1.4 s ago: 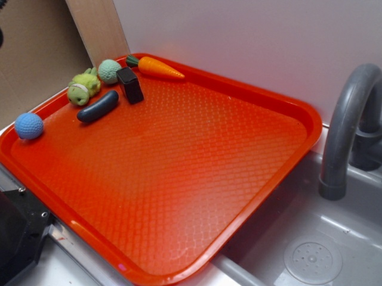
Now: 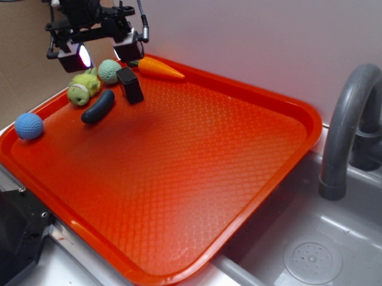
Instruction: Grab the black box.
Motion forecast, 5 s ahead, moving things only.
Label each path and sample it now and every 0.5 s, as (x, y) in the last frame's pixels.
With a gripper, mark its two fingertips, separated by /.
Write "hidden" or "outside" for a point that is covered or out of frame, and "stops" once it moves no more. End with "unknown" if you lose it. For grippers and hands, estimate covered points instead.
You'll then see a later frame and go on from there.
black box: (130, 85) (130, 83) (130, 82) (130, 81) (130, 81) (128, 83) (125, 87) (122, 90) (122, 91) (124, 87) (128, 83)
dark green toy cucumber: (98, 107) (98, 106) (93, 112) (86, 116) (82, 110) (80, 108) (80, 108) (80, 108) (80, 108) (78, 110) (77, 110)
robot's right gripper: (85, 65)/(127, 57) (95, 86)/(133, 77) (112, 94)/(148, 86) (107, 88)/(144, 78) (102, 64)/(138, 48) (115, 71)/(149, 58) (111, 77)/(146, 65) (105, 71)/(141, 57) (105, 77)/(142, 65) (100, 108)/(137, 98) (110, 100)/(146, 93)

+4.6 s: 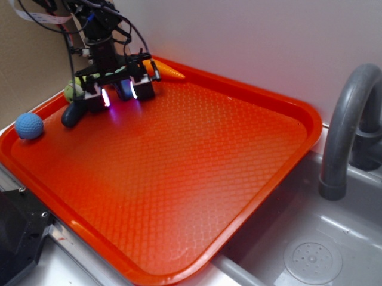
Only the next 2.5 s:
black box: (125, 86) (129, 82) (130, 81) (132, 81) (143, 82) (130, 70)
mint green ball: (111, 71) (113, 72) (113, 73) (113, 74) (118, 77) (113, 76)
robot's right gripper: (104, 107)/(140, 97) (111, 100)/(146, 94) (98, 70)/(131, 71) (120, 67)/(151, 70) (132, 83)/(158, 88) (117, 57)/(144, 60)

